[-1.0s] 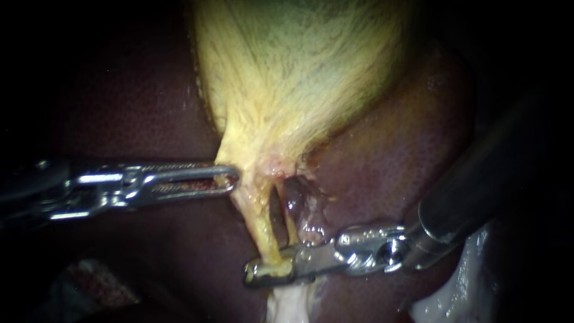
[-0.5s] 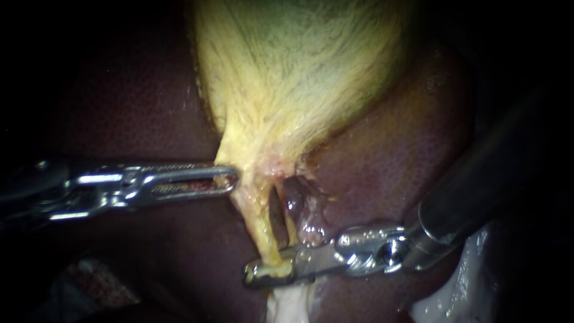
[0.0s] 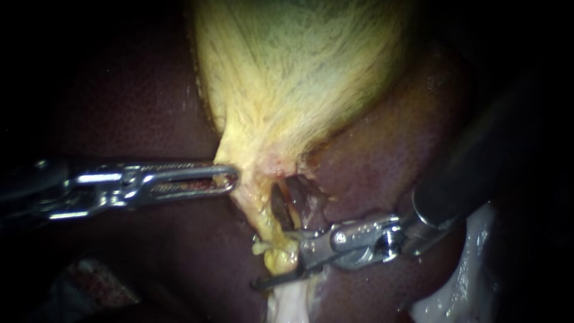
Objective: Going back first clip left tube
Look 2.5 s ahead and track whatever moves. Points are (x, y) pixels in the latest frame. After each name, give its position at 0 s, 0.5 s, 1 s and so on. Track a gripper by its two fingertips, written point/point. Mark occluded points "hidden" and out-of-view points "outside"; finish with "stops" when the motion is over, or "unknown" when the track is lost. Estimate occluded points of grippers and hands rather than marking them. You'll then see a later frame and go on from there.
thick yellowish tube (cystic duct): (264, 221) (261, 220) (259, 221) (264, 221) (274, 223) (281, 224)
left gripper: (238, 175)/(234, 180) (236, 176)/(232, 181) (234, 174)/(231, 179) (241, 176)/(238, 181) (265, 172)/(261, 179) (274, 178)/(270, 185)
right gripper: (256, 239)/(253, 285) (263, 215)/(268, 268) (323, 209)/(325, 264) (342, 188)/(345, 247) (343, 187)/(347, 247) (346, 184)/(350, 245)

